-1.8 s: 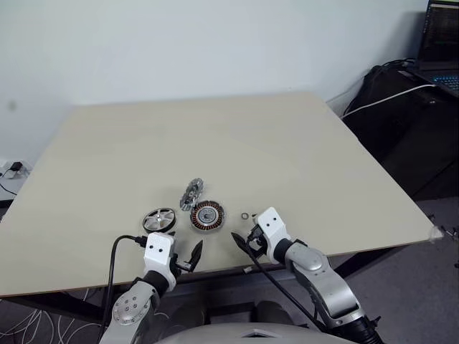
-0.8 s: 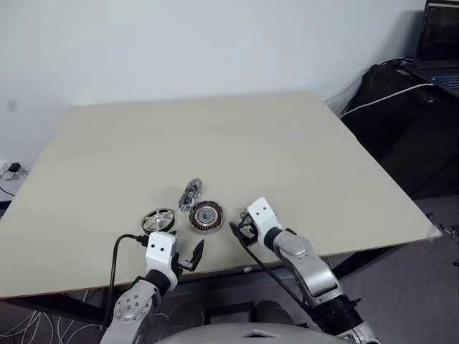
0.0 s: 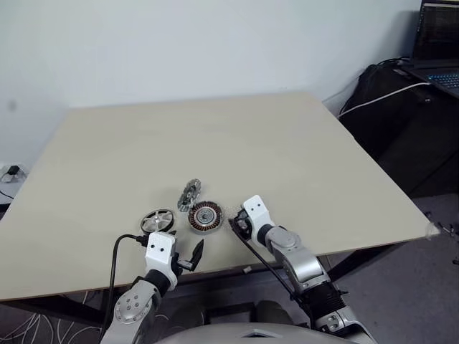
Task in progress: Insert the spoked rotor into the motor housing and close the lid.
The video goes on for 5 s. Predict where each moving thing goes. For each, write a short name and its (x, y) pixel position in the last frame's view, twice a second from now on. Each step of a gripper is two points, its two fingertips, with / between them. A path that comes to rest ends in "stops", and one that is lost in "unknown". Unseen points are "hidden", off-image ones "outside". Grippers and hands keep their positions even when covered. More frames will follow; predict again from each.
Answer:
small metal ring: (241, 216) (239, 216) (225, 216) (212, 216) (201, 216) hidden hidden hidden hidden hidden (202, 217)
right gripper: (229, 219)/(242, 211) (235, 218)/(239, 214) (221, 218)/(226, 214) (208, 218)/(212, 214) (197, 218)/(202, 214) (195, 222)/(205, 211) (196, 220)/(204, 214) (194, 219)/(200, 214) (200, 216)/(204, 211) (205, 213)/(209, 209) (205, 214)/(208, 211)

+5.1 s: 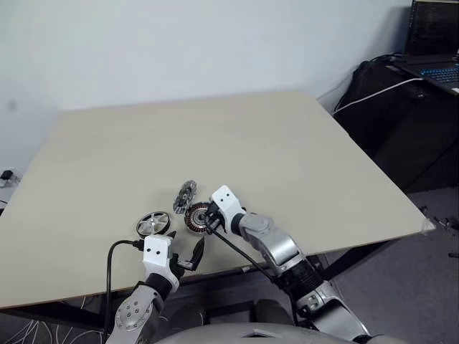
spoked rotor: (153, 224) (153, 224) (154, 224) (154, 224) (154, 224) (156, 223) (157, 222) (146, 214) (183, 184) (206, 196) (206, 212)
left gripper: (176, 231)/(204, 237) (176, 230)/(203, 237) (163, 241)/(189, 238) (142, 243)/(158, 230) (142, 244)/(151, 228) (153, 237)/(158, 222) (155, 229)/(158, 221) (143, 222)/(144, 218) (173, 195)/(175, 192) (197, 204)/(198, 200) (198, 217)/(199, 214)
right gripper: (204, 215)/(207, 212) (198, 214)/(201, 212) (207, 213)/(210, 210) (221, 212)/(224, 209) (225, 212)/(227, 210) (224, 212)/(227, 210) (226, 212)/(228, 210) (228, 212)/(230, 210) (229, 213)/(231, 210) (232, 213)/(234, 211) (234, 213)/(236, 211)

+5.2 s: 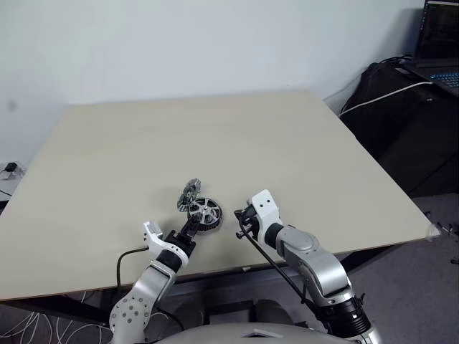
left gripper: (197, 218)/(199, 214) (196, 219)/(198, 210) (194, 221)/(197, 210) (189, 226)/(191, 219) (183, 230)/(186, 227) (183, 232)/(186, 231) (186, 232)/(188, 231) (185, 232)/(187, 231) (182, 234)/(185, 233) stops
right gripper: (234, 213)/(236, 211) (234, 213)/(236, 211) (229, 213)/(231, 210) (216, 212)/(219, 209) (204, 211)/(206, 208) (196, 212)/(199, 209) (205, 210)/(207, 207) (206, 215)/(208, 212) (209, 217)/(211, 213) (211, 220)/(213, 212) (214, 229)/(214, 202)

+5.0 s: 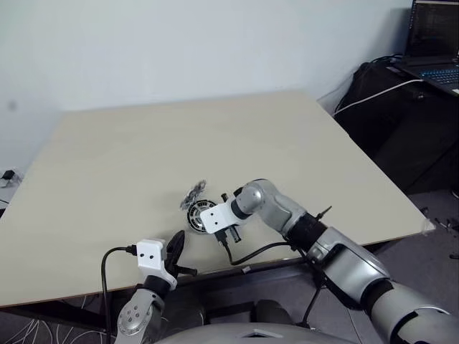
spoked rotor: (204, 216) (228, 213) (225, 219) (219, 221) (213, 223) (215, 223) (217, 222) (220, 220) (222, 220) (217, 225) (215, 227)
motor housing with copper coils: (204, 217) (228, 214) (226, 221) (220, 223) (214, 224) (215, 224) (218, 223) (221, 221) (222, 222) (217, 226) (215, 229)
round grey motor lid: (193, 195) (231, 185) (233, 193) (229, 196) (225, 199) (227, 199) (232, 199) (240, 200) (248, 204) (244, 210) hidden
right gripper: (214, 229)/(214, 202) (227, 226)/(237, 200) (224, 230)/(235, 209) (220, 229)/(227, 215) (216, 229)/(219, 220) (218, 227)/(220, 221) (222, 230)/(224, 215) (223, 233)/(228, 206) (214, 232)/(228, 207) (200, 232)/(219, 209) (186, 217)/(207, 193)

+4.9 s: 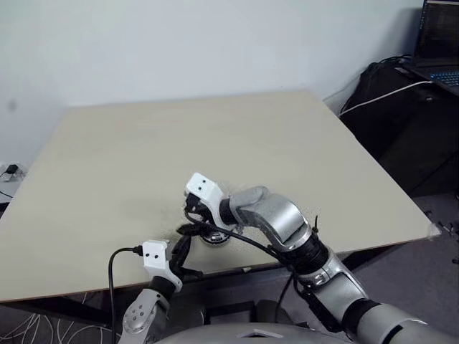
round grey motor lid: hidden (237, 214) (237, 214) (227, 218) (214, 228) stops
right gripper: (176, 230)/(199, 203) (224, 166)/(236, 152) (252, 217)/(255, 214) (229, 218)/(232, 215) (211, 227)/(214, 223) (210, 227)/(216, 213) (207, 234)/(219, 209) stops

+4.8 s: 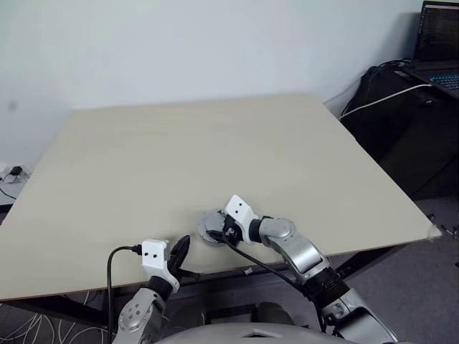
left gripper: (187, 236)/(190, 235) (187, 236)/(190, 236) (192, 227)/(195, 226) (198, 216)/(201, 217) (201, 215)/(204, 217) (203, 220)/(205, 222) (205, 222)/(207, 224) (206, 222)/(208, 224) (205, 223)/(207, 225) (201, 224)/(203, 226) (197, 225)/(200, 227)
right gripper: (206, 232)/(219, 211) (207, 233)/(219, 211) (208, 234)/(219, 211) (207, 234)/(219, 211) (207, 234)/(220, 211) (207, 236)/(221, 211) (213, 229)/(227, 203) (223, 229)/(240, 217) (224, 226)/(234, 227) (218, 215)/(225, 219) (212, 220)/(219, 223)

